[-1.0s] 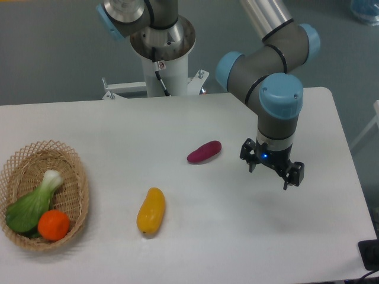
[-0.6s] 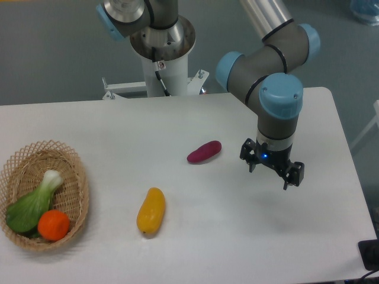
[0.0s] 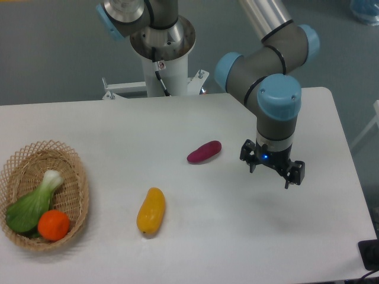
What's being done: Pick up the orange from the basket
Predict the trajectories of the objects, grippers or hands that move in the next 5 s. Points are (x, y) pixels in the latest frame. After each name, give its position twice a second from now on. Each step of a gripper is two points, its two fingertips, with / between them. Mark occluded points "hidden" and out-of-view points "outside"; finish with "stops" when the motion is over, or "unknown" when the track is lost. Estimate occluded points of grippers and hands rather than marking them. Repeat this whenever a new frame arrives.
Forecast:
orange: (54, 225) (54, 225) (54, 225) (54, 225) (54, 225) (54, 225) (53, 226) (52, 226) (50, 226) (59, 226) (127, 230)
gripper: (286, 185)/(254, 170) (274, 189)/(242, 176) (242, 200)/(208, 189) (195, 205)/(160, 195) (118, 208)/(85, 197) (82, 220)/(49, 210) (70, 224)/(38, 214) (67, 225)/(38, 215) (59, 224)/(43, 219) (58, 223)/(42, 218) (130, 226)/(113, 223)

